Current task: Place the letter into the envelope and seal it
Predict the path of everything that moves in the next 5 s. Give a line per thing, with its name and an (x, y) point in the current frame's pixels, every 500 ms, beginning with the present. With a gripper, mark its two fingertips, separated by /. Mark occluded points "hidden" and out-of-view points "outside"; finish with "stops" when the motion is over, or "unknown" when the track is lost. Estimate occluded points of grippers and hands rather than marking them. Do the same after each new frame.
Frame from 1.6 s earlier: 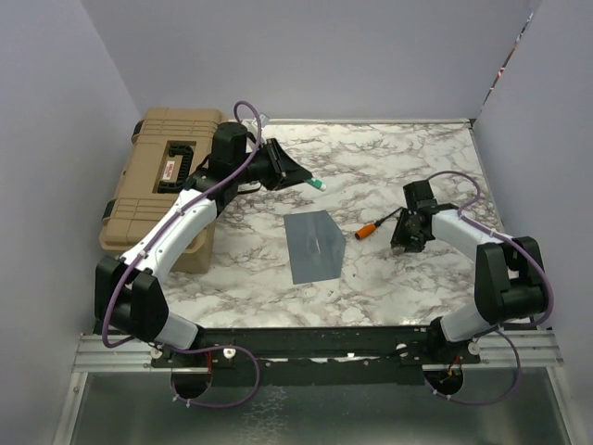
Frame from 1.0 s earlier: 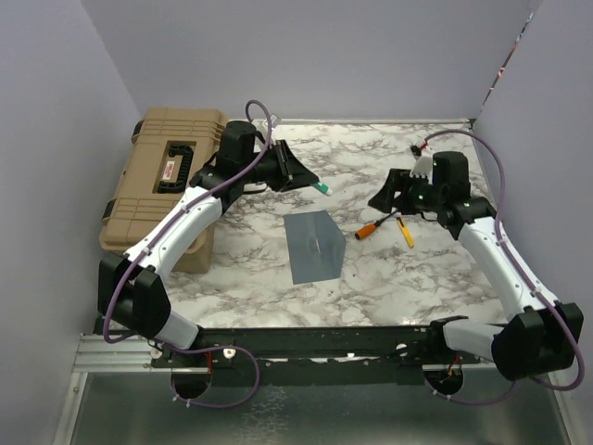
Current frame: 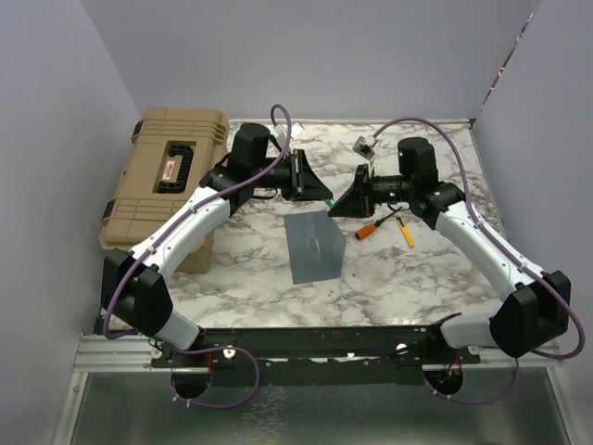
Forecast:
green and white glue stick: (329, 201) (332, 181) (333, 171) (333, 175) (331, 173) (330, 183) (334, 189) (337, 193) (335, 192) hidden hidden
robot's left gripper: (330, 196)/(332, 195) (328, 190)/(338, 186) (331, 179)/(342, 177) (336, 174)/(339, 173) (338, 174)/(340, 174) (334, 180)/(336, 182) (345, 185)/(347, 188) (344, 188)/(346, 190) (340, 182)/(342, 185) (317, 180)/(319, 184) (320, 193)/(321, 196)
robot's right gripper: (330, 211)/(330, 210) (330, 192)/(331, 191) (328, 183)/(329, 183) (326, 189)/(326, 187) (327, 189)/(330, 183) (337, 162)/(345, 154) (332, 173)/(335, 167) (332, 178)/(335, 172) (331, 168)/(332, 168) (319, 171)/(320, 172) (314, 187)/(331, 186)

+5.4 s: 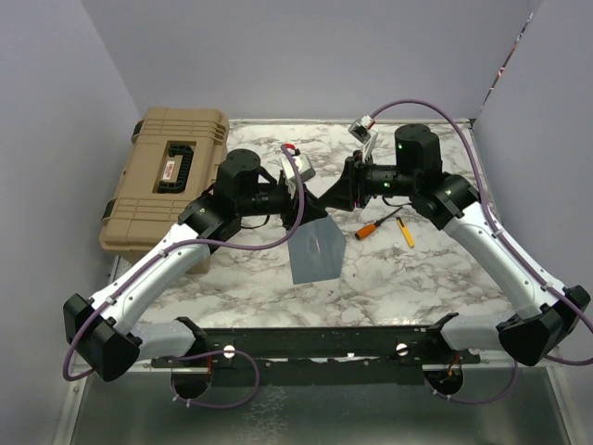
green and white glue stick: hidden hidden hidden hidden hidden (307, 189) (326, 159) (327, 151) stops
robot's left gripper: (326, 208)/(328, 212) (319, 202)/(321, 206) (308, 182)/(311, 186) (307, 181)/(310, 185) (313, 192)/(315, 195) (296, 179)/(317, 198) (308, 165)/(324, 164) (318, 151)/(320, 147) (320, 151)/(320, 150) (323, 154)/(324, 153) (326, 154)/(326, 153)
robot's right gripper: (317, 202)/(322, 197) (315, 194)/(316, 194) (309, 175)/(311, 176) (307, 179)/(326, 186) (307, 186)/(316, 188) (311, 181)/(312, 181) (331, 152)/(331, 153) (334, 143)/(334, 144) (334, 145)/(332, 147) (332, 153)/(328, 158) (329, 154)/(327, 157)

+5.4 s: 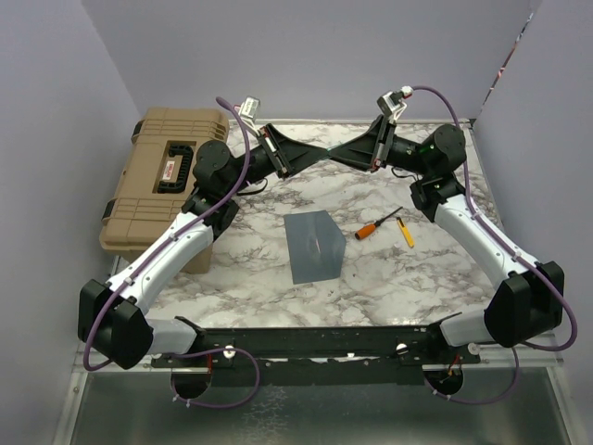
robot's left gripper: (326, 151)/(327, 150) (302, 167)/(316, 163) (291, 195)/(300, 193) (302, 217)/(302, 217) (303, 225)/(303, 225) stops
robot's right gripper: (329, 153)/(328, 154) (331, 154)/(333, 155) (324, 232)/(329, 231) (316, 242)/(320, 241) (311, 240)/(316, 238) (317, 247)/(322, 245) (313, 249)/(317, 246) (311, 237)/(316, 235) (315, 249)/(319, 247) (312, 236)/(316, 235) (313, 248)/(317, 246)

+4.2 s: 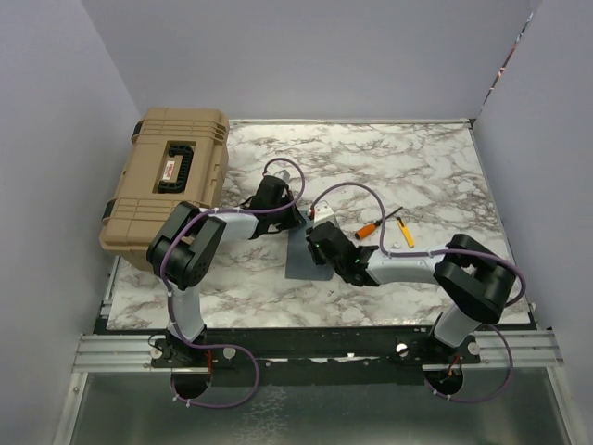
robot's right gripper: (311, 245)/(315, 243) (313, 237)/(318, 235) (310, 252)/(315, 250) (315, 235)/(319, 234) (313, 247)/(317, 245) (314, 246)/(318, 244) (312, 237)/(317, 235) (310, 251)/(314, 249) (311, 234)/(316, 232) (316, 259)/(321, 257) (319, 248)/(323, 246)

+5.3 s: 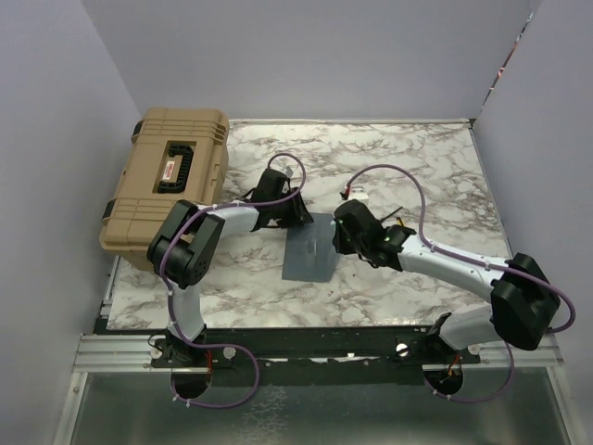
green and white glue stick: (335, 228) hidden hidden (373, 244) hidden hidden hidden hidden hidden hidden hidden
robot's left gripper: (303, 222)/(312, 220) (303, 215)/(317, 211) (293, 214)/(312, 211) (298, 222)/(301, 221) (297, 249)/(297, 249) (298, 255)/(298, 255) (299, 255)/(299, 255) (299, 255)/(299, 255) (300, 255)/(300, 255) (301, 248)/(301, 248) (321, 218)/(321, 218)
robot's right gripper: (337, 239)/(342, 239) (378, 249)/(383, 250) (372, 244)/(392, 248) (370, 233)/(371, 233) (354, 251)/(354, 251) (341, 260)/(341, 260) (329, 257)/(330, 257) (323, 255)/(323, 255) (318, 252)/(321, 252) stops

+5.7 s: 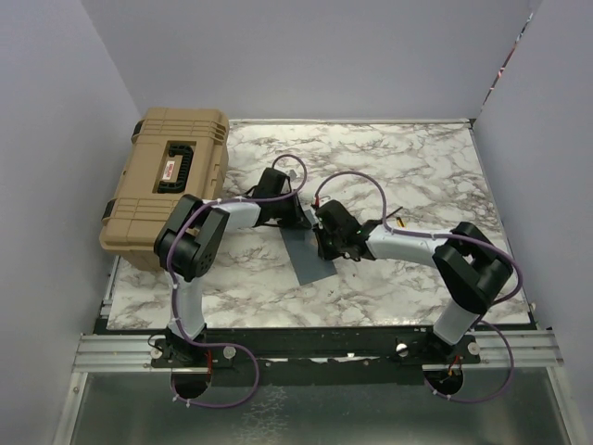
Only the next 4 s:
robot's right gripper: (319, 253)/(322, 252) (303, 238)/(306, 238) (303, 240)/(305, 240) (301, 237)/(304, 237) (304, 230)/(305, 230) (304, 234)/(307, 233) (306, 239)/(311, 238) (306, 242)/(311, 240) (308, 246)/(314, 243)

